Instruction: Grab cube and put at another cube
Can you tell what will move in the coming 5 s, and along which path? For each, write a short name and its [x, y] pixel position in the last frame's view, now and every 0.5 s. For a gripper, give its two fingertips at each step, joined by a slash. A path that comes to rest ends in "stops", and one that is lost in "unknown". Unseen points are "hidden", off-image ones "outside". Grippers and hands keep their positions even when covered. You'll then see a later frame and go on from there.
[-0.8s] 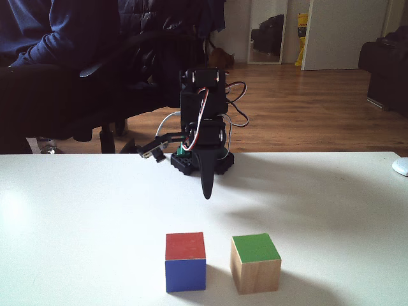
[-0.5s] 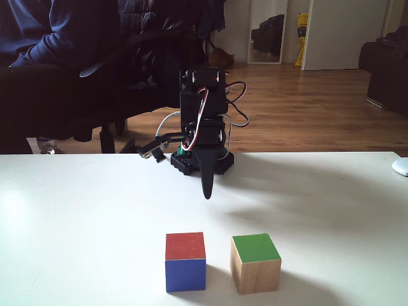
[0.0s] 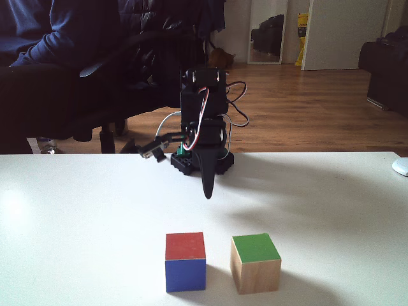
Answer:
wooden cube with green top: [255, 263] [255, 263] [255, 263] [255, 263] [255, 263] [255, 253] [241, 211] [208, 193] [195, 215] [193, 224] [189, 226]
gripper: [214, 194]/[214, 194] [241, 172]/[244, 171] [254, 187]/[267, 200] [252, 215]/[269, 239] [256, 242]/[274, 274] [258, 251]/[269, 271] [247, 197]/[253, 203] [204, 201]/[203, 209] [208, 217]/[207, 230] [201, 220]/[200, 234] [196, 225]/[194, 240]

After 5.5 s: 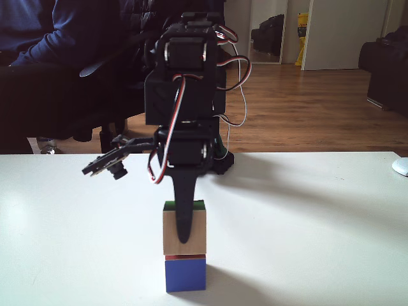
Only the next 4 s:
gripper: [195, 226]/[194, 242] [194, 223]/[194, 241] [193, 216]/[192, 240] [198, 178]/[199, 191] [210, 134]/[211, 104] [231, 193]/[231, 193] [222, 195]/[222, 195] [218, 195]/[218, 195] [218, 195]/[218, 195]

